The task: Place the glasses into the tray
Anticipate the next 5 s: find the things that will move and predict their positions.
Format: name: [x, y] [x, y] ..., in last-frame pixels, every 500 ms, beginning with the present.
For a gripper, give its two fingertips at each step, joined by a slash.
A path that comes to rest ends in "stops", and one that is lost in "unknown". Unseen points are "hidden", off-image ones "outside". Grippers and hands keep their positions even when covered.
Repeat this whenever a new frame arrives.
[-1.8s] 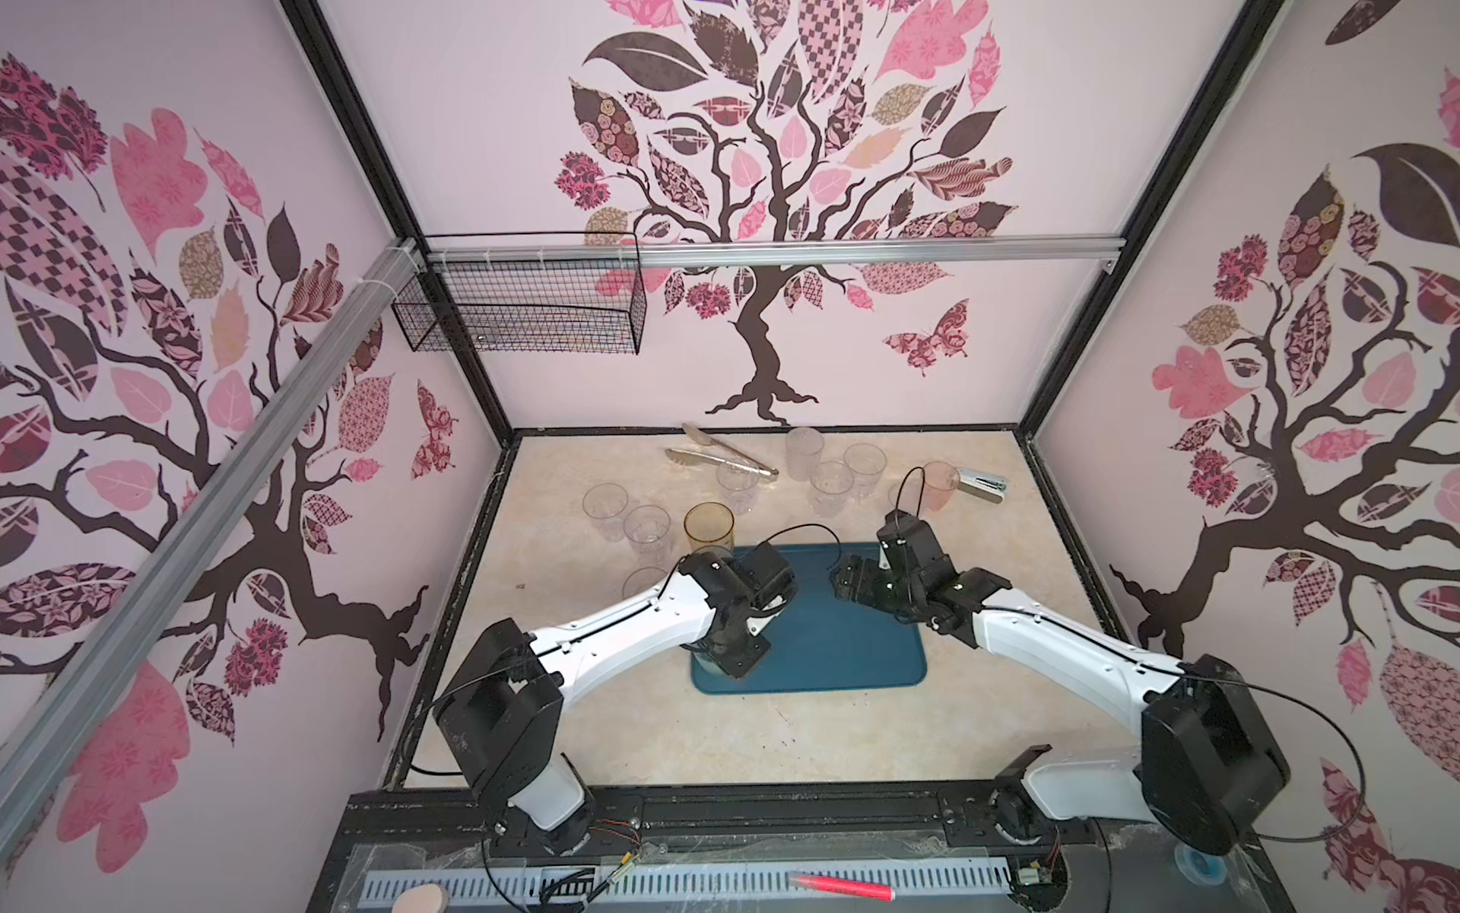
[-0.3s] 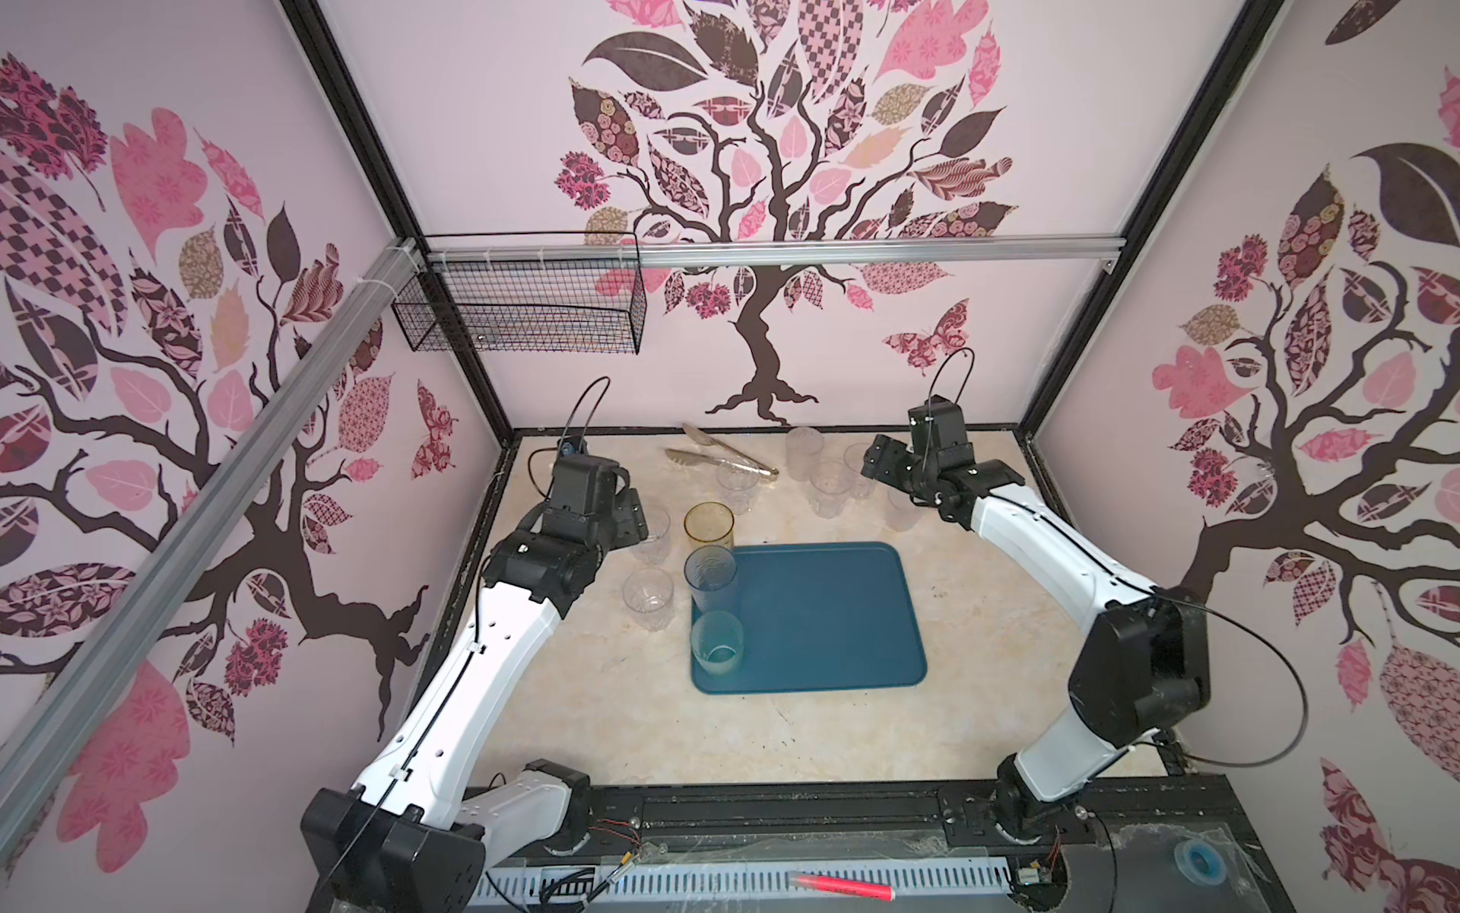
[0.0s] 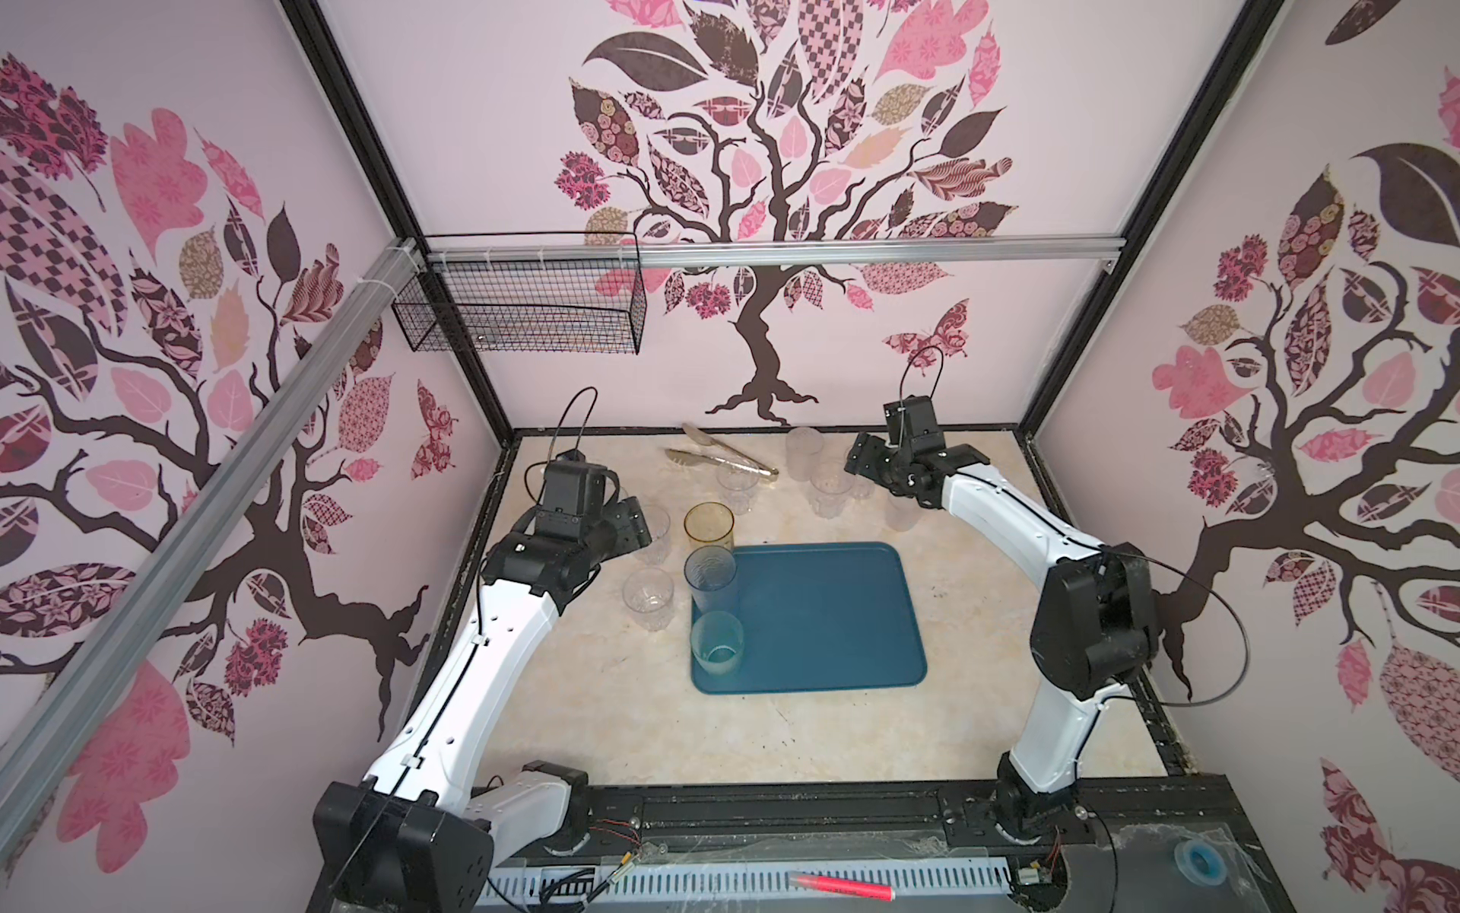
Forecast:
clear faceted glass: [828, 486] [828, 486] [828, 486] [826, 490] [824, 498] [806, 525] [779, 562] [764, 558] stops
robot's left gripper: [595, 533]/[641, 517] [619, 542]/[662, 527] [626, 546]/[669, 534] [637, 549]/[679, 539] [636, 552]/[678, 542] [614, 549]/[659, 538] stops
robot's right gripper: [850, 454]/[887, 471] [838, 476]/[872, 490] [837, 480]/[856, 488] [846, 493]/[852, 495] [848, 507]/[850, 508] [823, 539]/[827, 539] [802, 556]/[805, 555] [783, 554]/[788, 553] [777, 556]/[792, 553] [765, 550]/[789, 546] [778, 520]/[808, 519]

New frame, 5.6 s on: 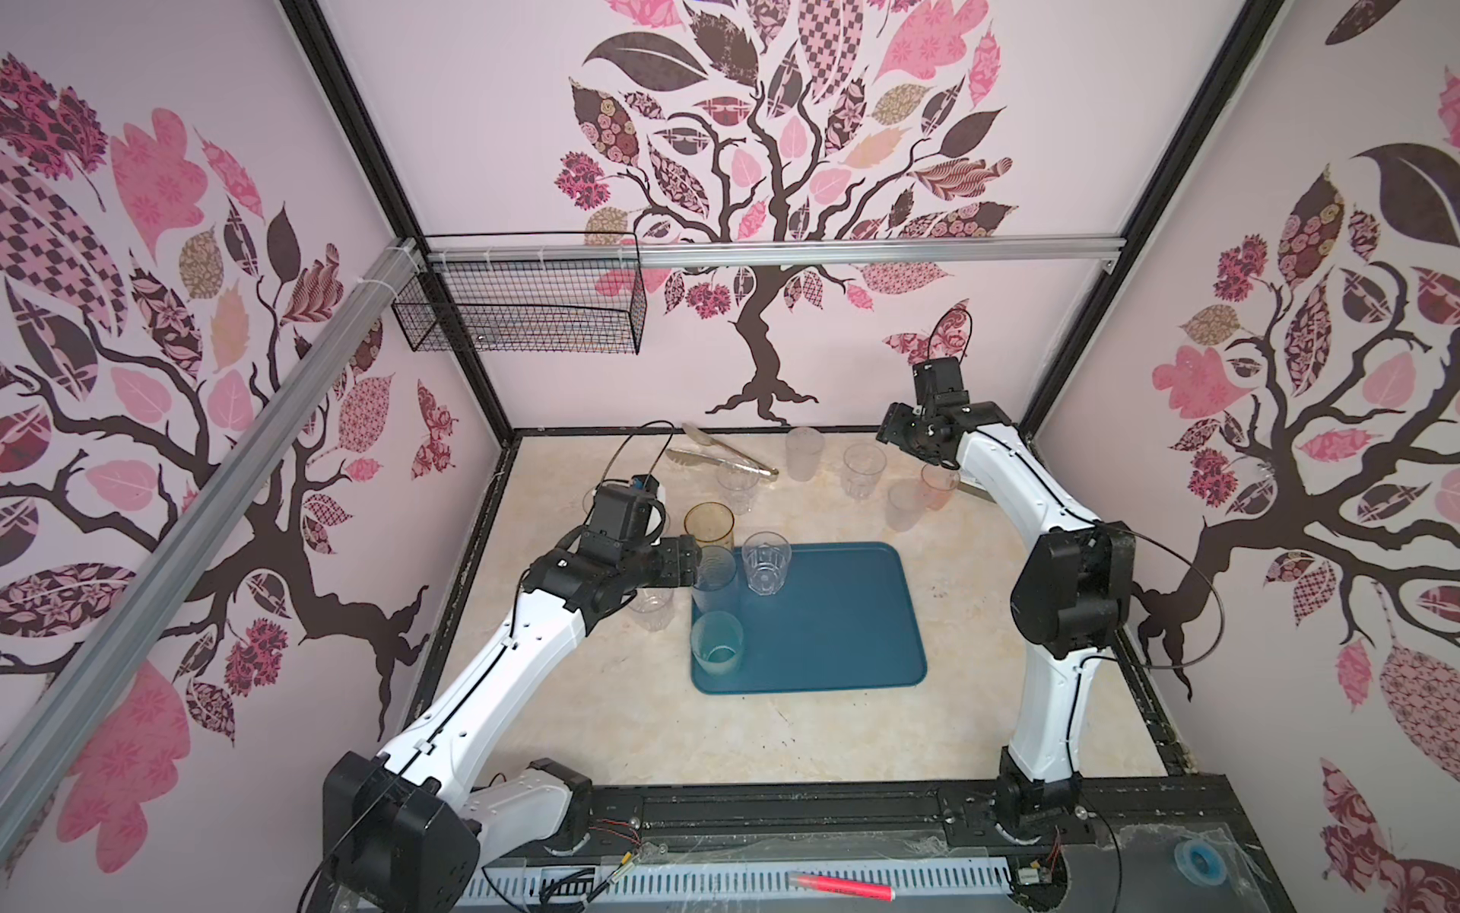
clear faceted glass: [862, 468] [862, 468] [862, 468] [857, 468] [853, 488] [851, 538] [848, 603] [801, 624] [773, 610] stops
robot's left gripper: [654, 555]/[700, 554] [657, 551]/[703, 550] [657, 550]/[703, 549] [656, 556]/[702, 554] [648, 552]/[695, 549] [642, 551]/[690, 547] [637, 551]/[685, 547] [617, 555]/[665, 546] [615, 557]/[663, 548] [594, 576]/[641, 564] [594, 589]/[630, 574]
robot's right gripper: [882, 428]/[914, 443] [876, 440]/[902, 450] [874, 463]/[892, 469] [877, 463]/[880, 464] [875, 456]/[878, 457] [870, 485]/[873, 485] [876, 597]/[880, 597] [812, 611]/[816, 610] [794, 598]/[797, 598] [781, 595]/[808, 589] [797, 576]/[827, 573]

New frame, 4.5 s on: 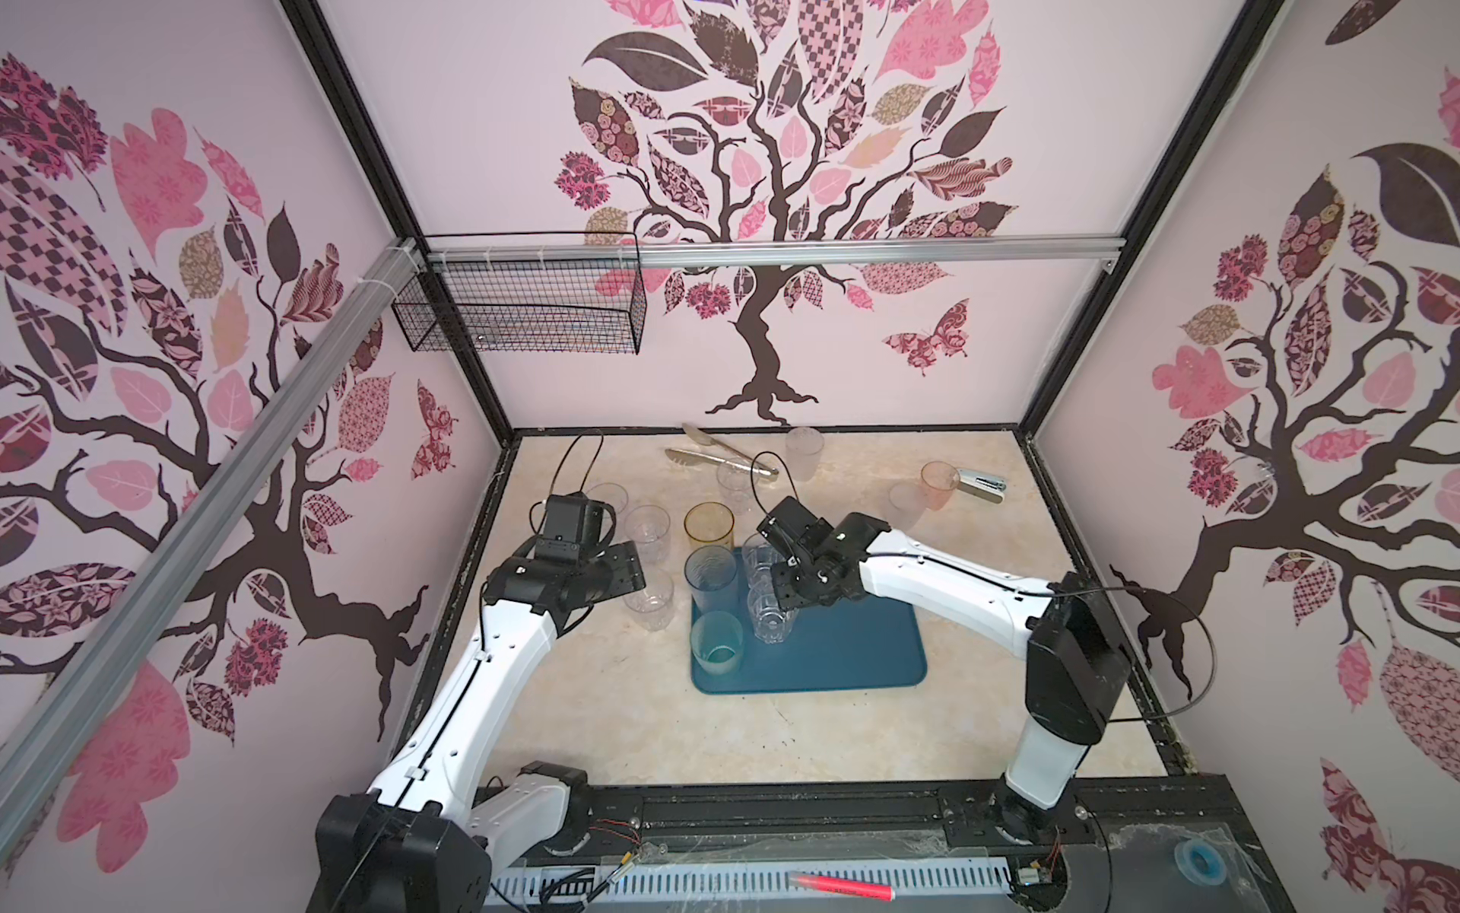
clear glass: [648, 598] [648, 598] [648, 598] [647, 598] [635, 578] [673, 554] [806, 627] [793, 657] [780, 655] stops
robot's left gripper: [591, 579]/[637, 566] [596, 590]/[632, 575] [610, 599]/[638, 590] [622, 603]/[630, 600] [603, 606]/[606, 605] [648, 521]/[652, 521] [787, 636]/[790, 638] [765, 642]/[767, 643] [755, 641]/[758, 643] [753, 641]/[762, 646] [756, 617]/[768, 624]
robot's right gripper: [781, 593]/[809, 587] [800, 578]/[829, 574] [816, 571]/[846, 570] [816, 573]/[845, 571] [818, 572]/[847, 570] [846, 552]/[876, 555] [907, 534]/[936, 544] [903, 548]/[930, 558] [898, 547]/[923, 557] [894, 547]/[920, 557] [886, 544]/[911, 554]

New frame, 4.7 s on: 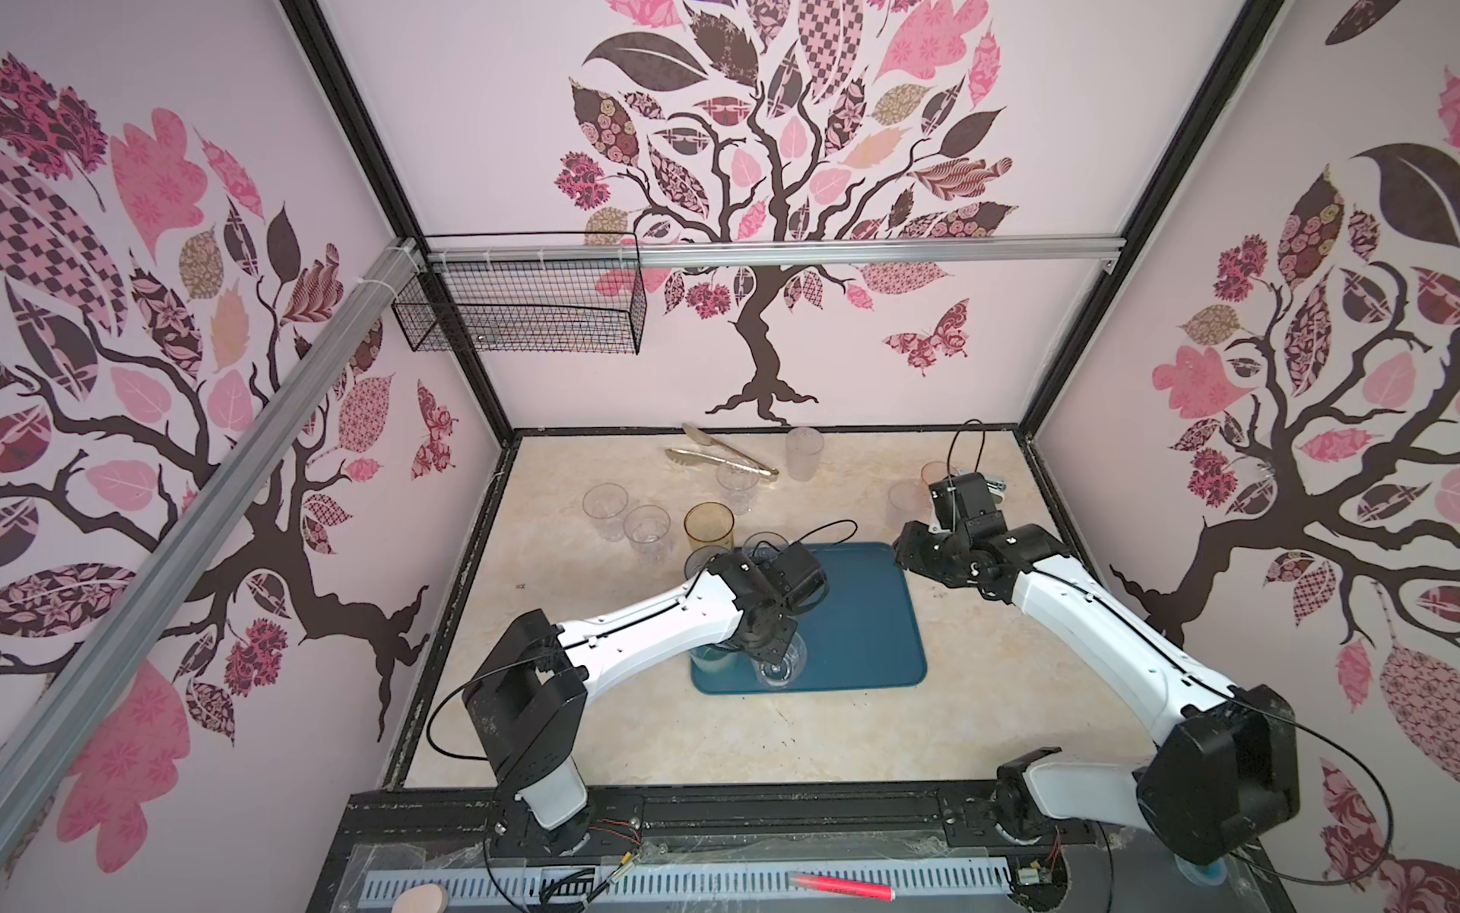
clear glass: [650, 532] [650, 532] [650, 532] [650, 532] [650, 532] [650, 532] [651, 532] [643, 523] [664, 488] [814, 518] [835, 541]
robot's left gripper: [753, 639]/[763, 645] [753, 589]/[768, 595] [628, 513]/[651, 512] [592, 533]/[616, 522] [612, 545]/[635, 535] [618, 545]/[639, 536] [623, 549]/[637, 543] [627, 545]/[629, 545] [616, 497]/[618, 496] [786, 512]/[789, 513] [807, 530]/[809, 530]
robot's right gripper: [891, 548]/[916, 558] [880, 538]/[905, 548] [855, 537]/[883, 545] [839, 543]/[875, 549] [839, 546]/[875, 552] [841, 549]/[877, 556] [842, 553]/[878, 559] [843, 553]/[878, 559] [848, 551]/[884, 557] [911, 527]/[947, 542] [915, 538]/[950, 554]

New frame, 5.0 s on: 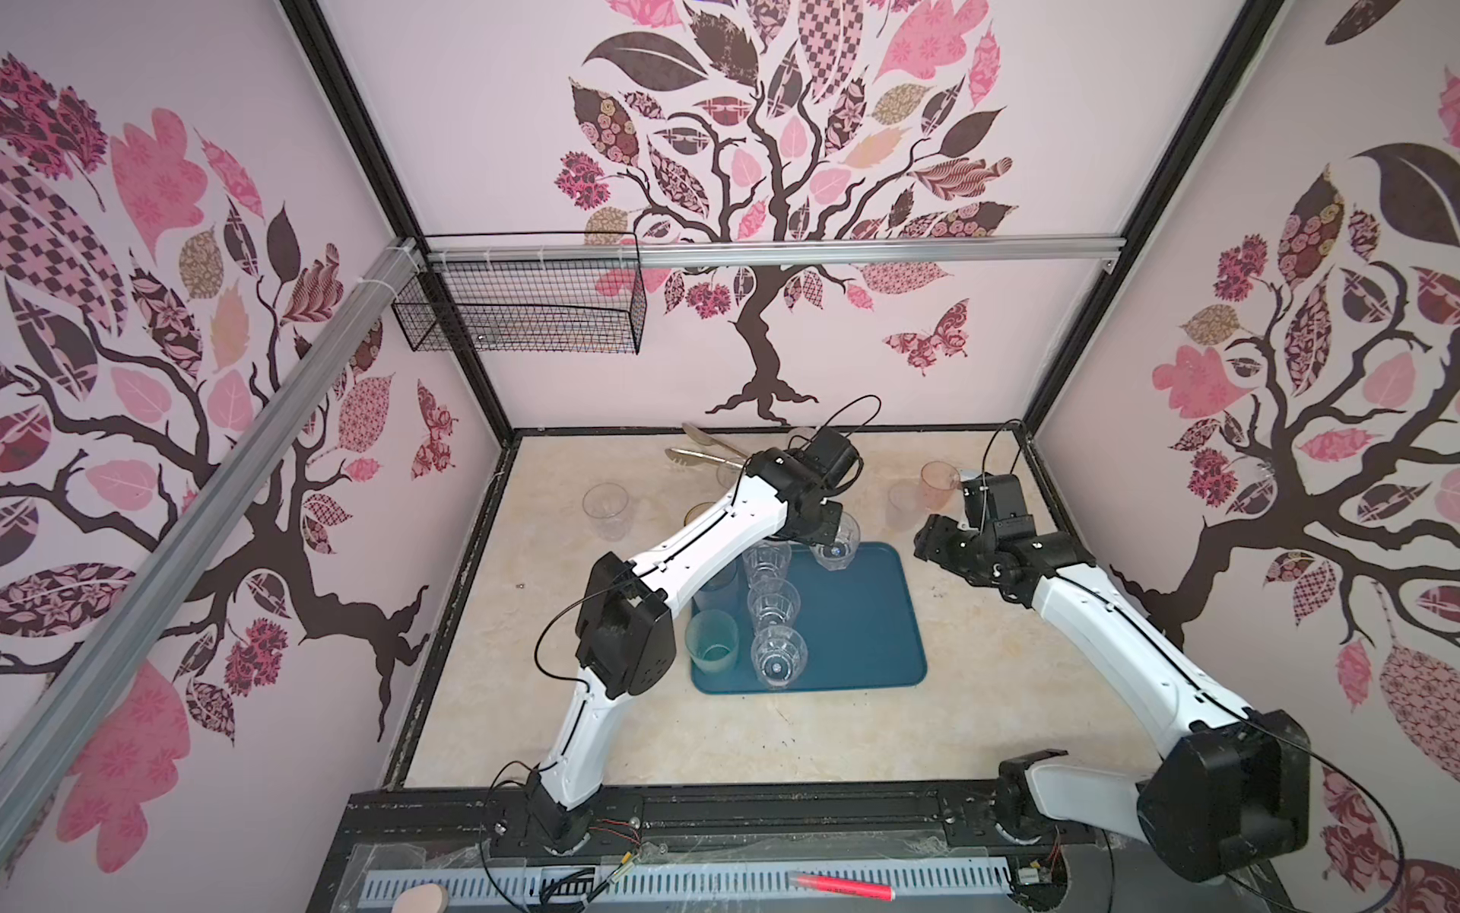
clear glass: [607, 509] [607, 509] [607, 509] [607, 509] [607, 509] [607, 509] [607, 509] [608, 510] [610, 512] [607, 494] [677, 504]
robot's left gripper: [807, 530]/[809, 530] [800, 546]/[802, 547] [798, 549]/[801, 551] [798, 538]/[809, 542] [784, 487]/[815, 497] [612, 484]/[655, 481] [555, 523]/[586, 509] [565, 523]/[592, 511] [578, 520]/[594, 512] [583, 515]/[585, 514] [650, 482]/[653, 481]
robot's right gripper: [915, 538]/[950, 554] [915, 538]/[949, 554] [915, 537]/[949, 553] [909, 537]/[947, 553] [901, 536]/[953, 558] [855, 547]/[909, 557] [851, 545]/[906, 552] [852, 550]/[906, 557] [853, 554]/[906, 561] [853, 554]/[906, 561] [873, 533]/[925, 548]

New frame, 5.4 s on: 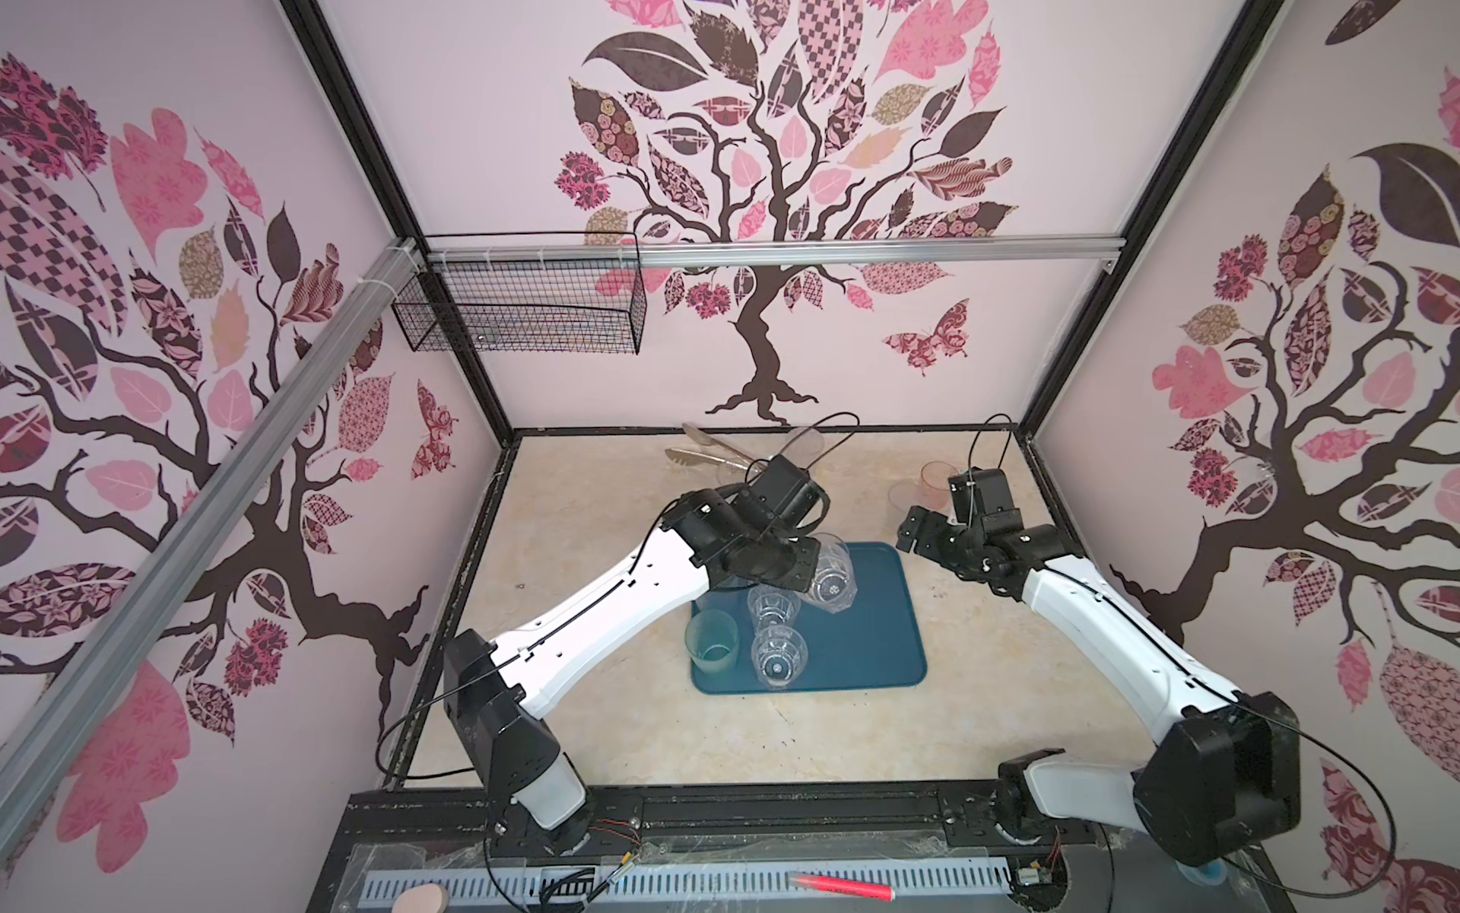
robot's left gripper: [796, 566]/[799, 567] [805, 597]/[808, 598] [803, 595]/[805, 596] [797, 583]/[806, 587] [813, 567]/[829, 574] [756, 498]/[779, 503] [601, 498]/[624, 492] [609, 511]/[631, 504] [615, 519]/[636, 512] stops
robot's right gripper: [900, 530]/[951, 552] [904, 533]/[954, 556] [904, 535]/[954, 559] [904, 536]/[954, 558] [904, 535]/[953, 557] [873, 515]/[921, 534] [834, 456]/[877, 476] [772, 450]/[812, 463] [741, 473]/[772, 478] [749, 480]/[763, 482] [753, 479]/[756, 479]

